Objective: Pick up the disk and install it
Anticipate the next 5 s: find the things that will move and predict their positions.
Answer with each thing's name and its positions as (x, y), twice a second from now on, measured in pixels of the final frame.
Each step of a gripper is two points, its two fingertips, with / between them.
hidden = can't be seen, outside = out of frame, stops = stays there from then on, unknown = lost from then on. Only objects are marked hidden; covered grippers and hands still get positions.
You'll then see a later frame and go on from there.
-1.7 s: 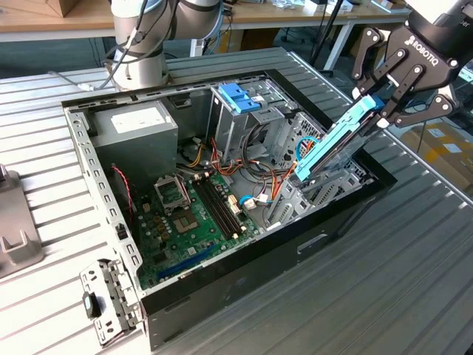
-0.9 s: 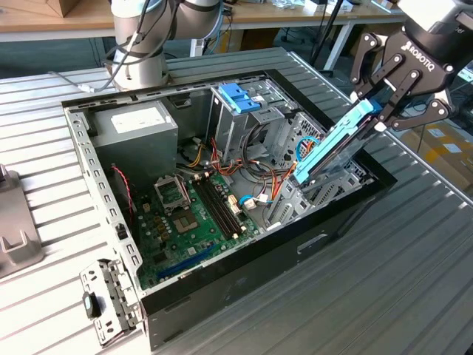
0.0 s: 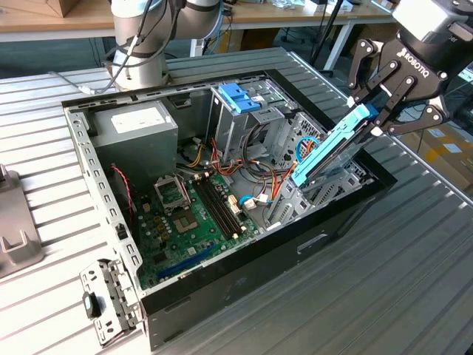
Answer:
hard disk in blue caddy: (333, 146) (333, 148) (332, 149) (331, 151) (330, 152) (330, 153) (330, 154) (330, 154) (330, 154) (320, 170) (305, 198)
gripper: (345, 121)/(357, 136) (344, 123)/(356, 138) (343, 125)/(355, 140) (342, 127)/(354, 142) (340, 129)/(352, 144) (339, 131)/(351, 146) stops

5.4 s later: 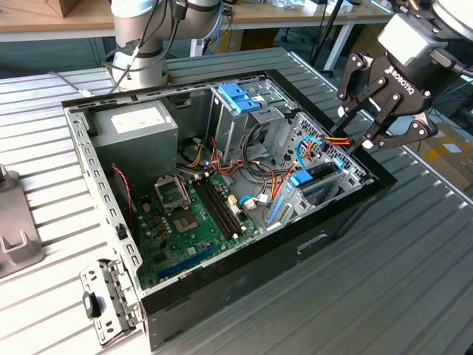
gripper: (337, 131)/(352, 150) (338, 133)/(349, 147) (342, 139)/(343, 141) (343, 140)/(343, 140) (343, 140)/(344, 140) (344, 139)/(345, 140) (346, 139)/(347, 139) (348, 138)/(349, 138) (350, 137)/(351, 138) (353, 136)/(353, 137) (355, 136)/(355, 136)

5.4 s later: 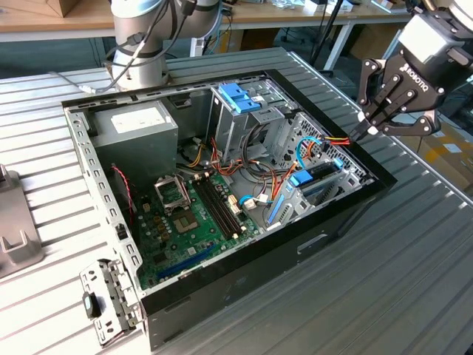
gripper: (356, 135)/(357, 135) (358, 135)/(358, 135) (359, 135)/(359, 135) (360, 135)/(360, 135) (362, 134)/(362, 134) (364, 134)/(364, 134) (365, 133)/(365, 134) (368, 133)/(368, 133) stops

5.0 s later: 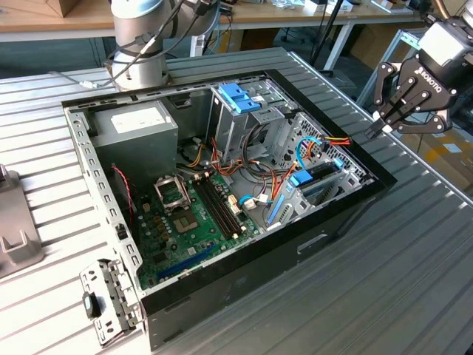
gripper: (371, 133)/(371, 134) (371, 134)/(372, 135) (372, 135)/(373, 135) (374, 135)/(374, 135) (375, 135)/(375, 135) (377, 134)/(377, 135) (377, 134)/(378, 135) (377, 134)/(378, 135) (377, 134)/(378, 135) (373, 128)/(383, 141) (370, 127)/(383, 143)

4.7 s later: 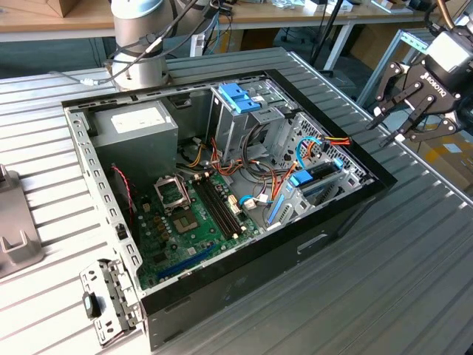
gripper: (372, 127)/(384, 142) (368, 129)/(380, 144) (361, 135)/(374, 150) (348, 134)/(360, 149) (345, 133)/(357, 148) (345, 133)/(357, 148) (347, 133)/(360, 148) (351, 132)/(364, 146) stops

